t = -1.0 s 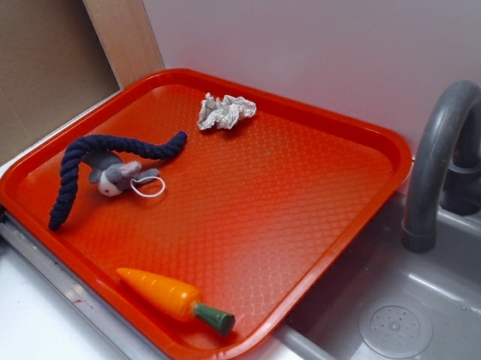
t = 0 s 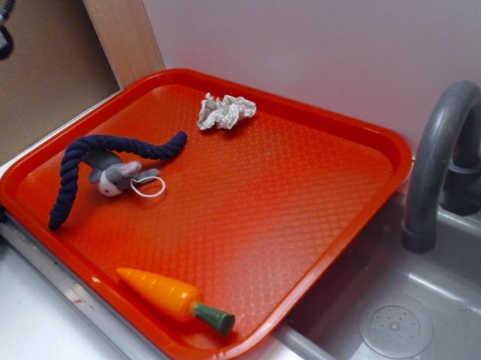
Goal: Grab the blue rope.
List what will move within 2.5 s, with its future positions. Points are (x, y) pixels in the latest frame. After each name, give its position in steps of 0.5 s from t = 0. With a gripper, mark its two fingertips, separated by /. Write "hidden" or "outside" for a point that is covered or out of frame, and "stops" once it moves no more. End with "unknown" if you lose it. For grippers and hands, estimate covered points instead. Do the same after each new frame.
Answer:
dark blue rope: (102, 153) (102, 153) (102, 153) (109, 157) (107, 147) (94, 116)
robot's right gripper: outside outside/(38, 105) (44, 146)/(82, 162) (83, 178)/(118, 198) (83, 180)/(101, 191) (74, 111)/(91, 117)

